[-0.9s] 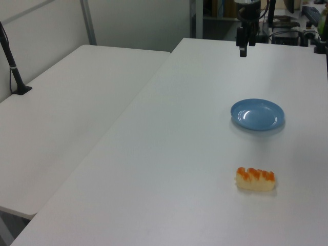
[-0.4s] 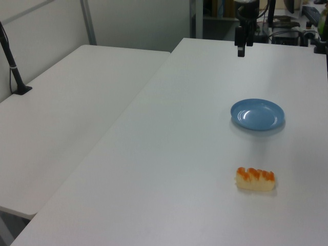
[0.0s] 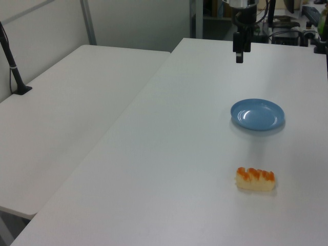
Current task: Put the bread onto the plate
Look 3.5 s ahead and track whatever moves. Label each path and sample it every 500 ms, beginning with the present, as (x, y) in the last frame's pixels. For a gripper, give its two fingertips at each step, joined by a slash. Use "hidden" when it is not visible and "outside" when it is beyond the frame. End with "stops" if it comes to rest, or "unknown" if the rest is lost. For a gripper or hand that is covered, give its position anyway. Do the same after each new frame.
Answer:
orange-topped bread: (255, 179) (255, 179) (255, 179) (255, 180) (253, 152) (251, 112) (251, 105) (252, 111)
gripper: (247, 53)/(240, 63) (247, 86)/(245, 99) (256, 142)/(256, 160) (258, 173)/(258, 193) (256, 165)/(256, 175) (250, 100)/(250, 107) (253, 103)/(252, 111) (248, 89)/(245, 101)

